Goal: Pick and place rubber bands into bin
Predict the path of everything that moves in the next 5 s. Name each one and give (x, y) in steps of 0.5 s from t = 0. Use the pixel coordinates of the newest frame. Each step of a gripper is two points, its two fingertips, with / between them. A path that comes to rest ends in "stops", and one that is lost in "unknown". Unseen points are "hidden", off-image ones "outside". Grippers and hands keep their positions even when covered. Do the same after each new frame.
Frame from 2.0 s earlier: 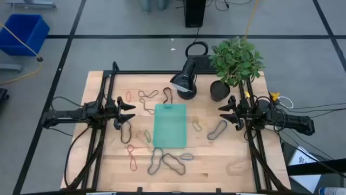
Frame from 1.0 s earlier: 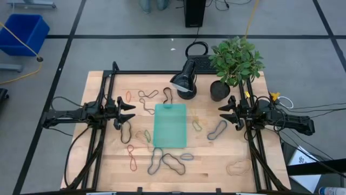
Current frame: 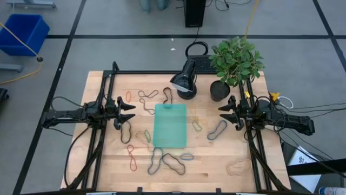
robot's left gripper: (136, 108)/(136, 115) (136, 108)/(136, 115) (136, 108)/(136, 115) (136, 108)/(136, 115) (136, 107)/(135, 114) (135, 106)/(135, 113) (135, 105)/(135, 112) (136, 104)/(138, 112) (141, 100)/(142, 109) (148, 104)/(148, 111) (148, 107)/(147, 115)
robot's right gripper: (220, 115)/(218, 109) (220, 113)/(218, 108) (219, 113)/(219, 107) (219, 113)/(218, 108) (218, 108)/(218, 102) (218, 107)/(218, 102) (218, 107)/(218, 102) (218, 104)/(219, 99) stops

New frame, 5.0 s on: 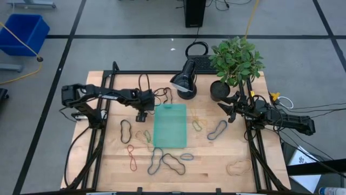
thin black rubber band: (146, 107) hidden hidden hidden hidden (147, 105) (149, 102) (155, 113) (164, 124) (170, 132) (169, 135)
robot's left gripper: (148, 107)/(147, 115) (147, 110)/(146, 117) (147, 113)/(147, 116) (148, 112)/(148, 112) (148, 111)/(148, 111) (146, 106)/(146, 106) (148, 103)/(148, 103) (153, 114)/(153, 114) (166, 127)/(166, 127) (169, 130)/(169, 130) (170, 128)/(170, 130)

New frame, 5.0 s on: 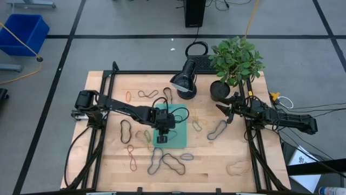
thick black rubber band: (126, 132) (126, 132) (126, 132) (126, 132) (126, 132) (126, 132) (126, 132) (127, 131) (133, 124) (150, 109) (163, 123)
robot's left gripper: (170, 128)/(170, 130) (169, 121)/(169, 128) (159, 117)/(159, 126) (123, 110)/(129, 116) (118, 119)/(125, 123) (119, 121)/(126, 124) (119, 122)/(125, 125) (125, 124)/(125, 124) (137, 114)/(137, 114) (159, 99)/(159, 100) (170, 118)/(170, 118)

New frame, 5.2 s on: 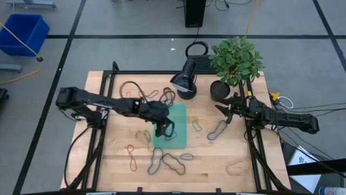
thick black rubber band: (169, 128) (171, 132) (174, 135) stops
robot's left gripper: (172, 123)/(172, 123) (171, 126)/(172, 126) (171, 123)/(172, 126) (167, 120)/(168, 122) (150, 118)/(151, 121) (144, 118)/(145, 121) (142, 118)/(143, 121) (145, 120)/(146, 123) (147, 127)/(147, 130) (146, 128)/(146, 131) (146, 131)/(147, 134)

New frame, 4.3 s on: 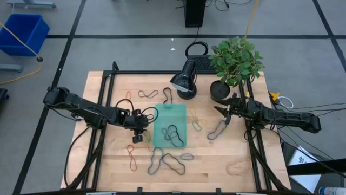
small green rubber band: (147, 136) (147, 136) (147, 136) (147, 136) hidden hidden (167, 129) stops
robot's left gripper: (146, 128)/(146, 130) (147, 130)/(147, 133) (146, 132)/(147, 134) (147, 133)/(147, 133) (146, 128)/(146, 128) (159, 124)/(159, 124) (168, 125)/(168, 125) (170, 126)/(170, 127) (171, 125)/(171, 126) stops
robot's right gripper: (214, 107)/(216, 102) (214, 107)/(216, 102) (214, 107)/(216, 102) (214, 107)/(216, 102) (214, 107)/(216, 102) (214, 107)/(216, 102) (213, 110)/(214, 105) (212, 113)/(213, 108) (207, 115)/(207, 108) (195, 124)/(195, 118) (194, 128)/(195, 122)

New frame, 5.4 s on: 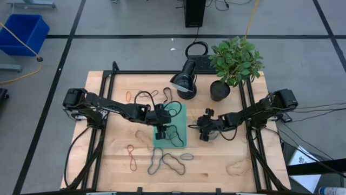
small green rubber band: (197, 126) (197, 126) (197, 126) (194, 124) (186, 118) (181, 122) (176, 127) (172, 130) stops
robot's left gripper: (169, 121)/(170, 126) (167, 118)/(168, 124) (167, 121)/(167, 127) (157, 127)/(157, 133) (146, 127)/(145, 133) (143, 126)/(143, 132) (143, 126)/(144, 132) (143, 126)/(143, 132) (143, 126)/(143, 132) (143, 129)/(142, 135) (145, 130)/(143, 135)
robot's right gripper: (195, 127)/(197, 122) (197, 127)/(198, 123) (197, 126)/(197, 125) (194, 123)/(194, 123) (183, 115)/(183, 115) (173, 121)/(173, 121) (172, 128)/(172, 128) (170, 128)/(170, 127) (169, 130)/(169, 126) (172, 126)/(172, 119) (182, 122)/(183, 115)

